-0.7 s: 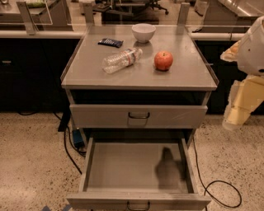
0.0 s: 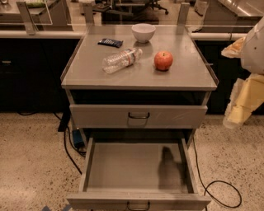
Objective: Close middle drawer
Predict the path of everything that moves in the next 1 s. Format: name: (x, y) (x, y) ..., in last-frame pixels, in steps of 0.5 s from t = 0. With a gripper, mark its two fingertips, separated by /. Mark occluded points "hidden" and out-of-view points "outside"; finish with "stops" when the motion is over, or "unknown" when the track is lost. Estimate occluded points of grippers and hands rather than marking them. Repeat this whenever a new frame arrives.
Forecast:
gripper: (229, 125)/(222, 53) (207, 145)/(206, 84) (183, 162)/(189, 113)

